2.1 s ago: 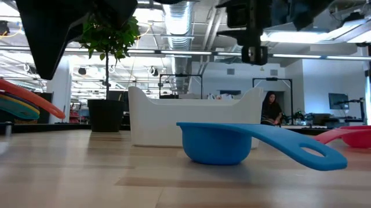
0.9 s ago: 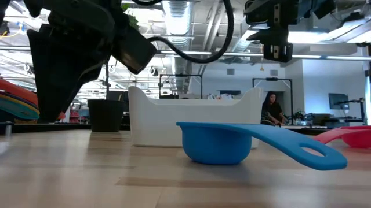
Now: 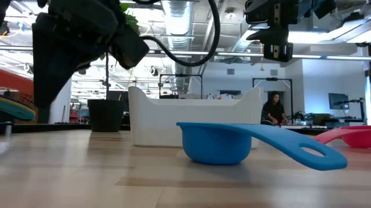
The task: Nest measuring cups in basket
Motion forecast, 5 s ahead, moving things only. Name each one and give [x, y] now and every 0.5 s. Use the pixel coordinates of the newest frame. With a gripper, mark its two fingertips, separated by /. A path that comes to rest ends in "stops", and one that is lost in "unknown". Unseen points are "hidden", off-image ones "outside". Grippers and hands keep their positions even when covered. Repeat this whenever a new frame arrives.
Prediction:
white plastic basket: [195, 120] [195, 120] [195, 120] [195, 120] [195, 120] [195, 120] [195, 120] [195, 120] [195, 120] [189, 120] [178, 120]
orange-red measuring cup: [12, 82] [13, 75] [11, 74] [10, 74] hidden hidden [1, 106] stops
robot's left gripper: [40, 106]/[39, 106] [41, 98]/[43, 100] [32, 96]/[36, 100] [24, 92]/[31, 97] outside outside [47, 80]/[57, 85] [16, 60]/[27, 66] [44, 35]/[49, 35] outside outside
robot's right gripper: [246, 14]/[248, 40] [245, 16]/[247, 41] [243, 18]/[246, 43] [240, 21]/[243, 45] [241, 22]/[243, 45] [243, 26]/[245, 49] [242, 37]/[246, 57] [243, 39]/[247, 60] [208, 7]/[210, 33] [128, 10]/[132, 26] [55, 59]/[57, 62]

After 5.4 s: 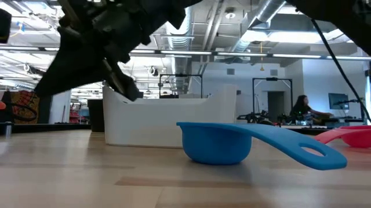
white plastic basket: [170, 120] [170, 120] [181, 120] [188, 120] stops
orange-red measuring cup: [1, 106] [4, 104] [6, 103] [6, 103] [9, 100] [12, 97] stops
robot's left gripper: outside outside outside outside outside [2, 99]/[2, 99] outside [7, 98]/[7, 98] [29, 77]/[29, 77] [75, 47]/[75, 47] [144, 43]/[148, 38]
robot's right gripper: [42, 82]/[44, 83] [100, 105]/[101, 105] [158, 109]/[158, 109] [88, 44]/[88, 44] [50, 65]/[50, 65] [36, 64]/[36, 64] outside [34, 108]/[35, 108] [70, 52]/[70, 52] [139, 47]/[139, 47] [218, 46]/[218, 47]

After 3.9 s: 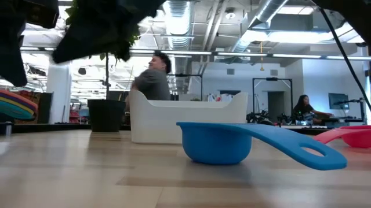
blue measuring cup: [246, 143] [246, 143] [246, 143] [246, 143] [246, 143] [246, 143] [246, 143] [246, 143] [249, 141] [252, 138] [223, 98]
white plastic basket: [188, 120] [188, 120] [188, 120] [188, 120] [188, 120] [188, 120] [188, 120] [188, 120] [177, 120] [163, 120] [161, 120]
robot's left gripper: [24, 80]/[24, 80] [64, 55]/[64, 55] [131, 41]/[133, 37] [169, 37]/[174, 29] [176, 41]/[180, 34] [176, 41]/[180, 35] [155, 42]/[159, 38] [99, 61]/[100, 58] [75, 26]/[78, 19] outside outside
robot's right gripper: [62, 51]/[62, 52] [124, 42]/[124, 42] [203, 46]/[203, 47] [265, 62]/[265, 63] [317, 96]/[320, 101] [333, 100]/[331, 105] [291, 91]/[294, 100] [222, 92]/[233, 103] [229, 127]/[239, 133] [234, 132]/[234, 132] [170, 42]/[170, 43]

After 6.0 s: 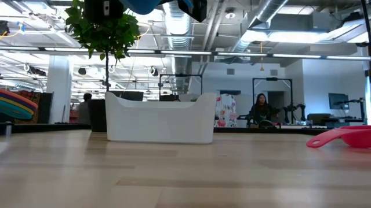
robot's right gripper: outside/[149, 0] outside outside outside outside outside outside outside/[156, 2] outside outside outside

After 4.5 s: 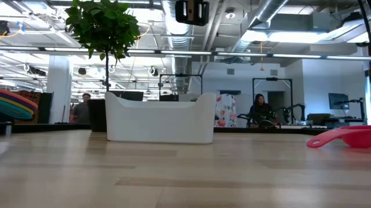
blue measuring cup: hidden hidden hidden hidden [135, 7] [102, 22] [68, 36] [79, 21] [87, 16] [76, 11] [67, 7]
robot's right gripper: outside outside outside outside outside [102, 12]/[103, 12] [98, 42]/[98, 42] [103, 26]/[104, 26] [110, 29]/[110, 30] [106, 23]/[107, 24] [93, 3]/[99, 15]

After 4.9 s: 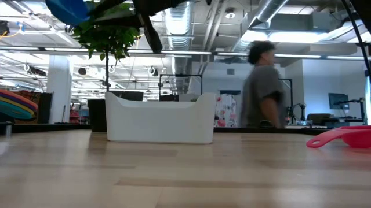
blue measuring cup: [67, 7] hidden hidden [111, 2] [117, 4] [106, 4] [81, 6] [52, 6] [26, 4] [17, 11] [10, 16]
robot's right gripper: [92, 10]/[97, 19] outside outside [122, 7]/[122, 8] [130, 16]/[131, 17] [128, 12]/[129, 13] [120, 5]/[123, 11] outside outside outside outside

